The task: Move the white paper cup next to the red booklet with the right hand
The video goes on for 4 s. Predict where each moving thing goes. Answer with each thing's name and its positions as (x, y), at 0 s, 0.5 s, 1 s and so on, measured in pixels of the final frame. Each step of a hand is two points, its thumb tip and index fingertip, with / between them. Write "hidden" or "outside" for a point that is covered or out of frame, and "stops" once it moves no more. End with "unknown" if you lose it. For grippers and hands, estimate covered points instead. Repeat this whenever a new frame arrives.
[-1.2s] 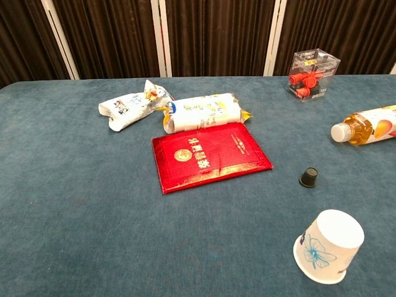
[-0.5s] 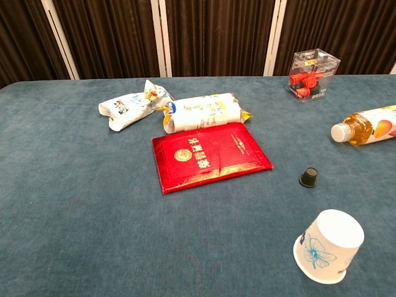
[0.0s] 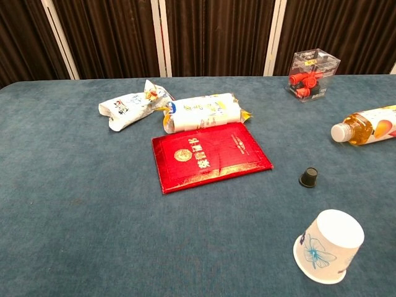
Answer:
white paper cup with blue flower print: (329, 247) (329, 247) (329, 247) (336, 250) (342, 231) (329, 180) (319, 168) (316, 164) (316, 163)
black and white five-fingered robot hand: outside (387, 188)/(333, 165) (390, 270)/(308, 210) (373, 275)/(311, 224) (356, 243)/(322, 219) (341, 192)/(313, 170) (330, 179)/(305, 153) (347, 171)/(310, 125) (395, 145)/(354, 113)

